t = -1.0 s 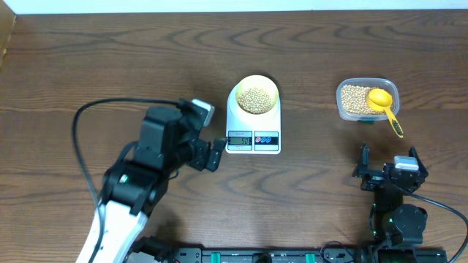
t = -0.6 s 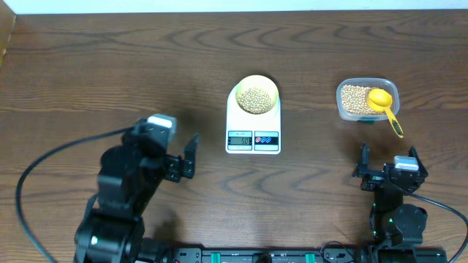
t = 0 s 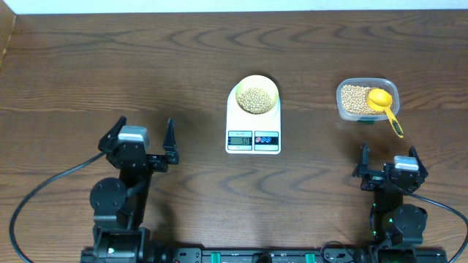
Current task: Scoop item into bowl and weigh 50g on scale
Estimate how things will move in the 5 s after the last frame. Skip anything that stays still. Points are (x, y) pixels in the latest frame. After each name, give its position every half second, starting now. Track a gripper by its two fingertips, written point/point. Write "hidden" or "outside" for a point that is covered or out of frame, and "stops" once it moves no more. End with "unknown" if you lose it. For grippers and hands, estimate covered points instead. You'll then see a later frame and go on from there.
robot's left gripper: (126, 116)/(170, 121) (122, 122)/(165, 123) (128, 132)/(170, 134) (129, 136)/(171, 139) (131, 139)/(171, 141) (135, 144)/(173, 145) (135, 148)/(173, 148) (135, 147)/(173, 148) (135, 147)/(174, 149) (135, 147)/(173, 149) (132, 149)/(170, 148)

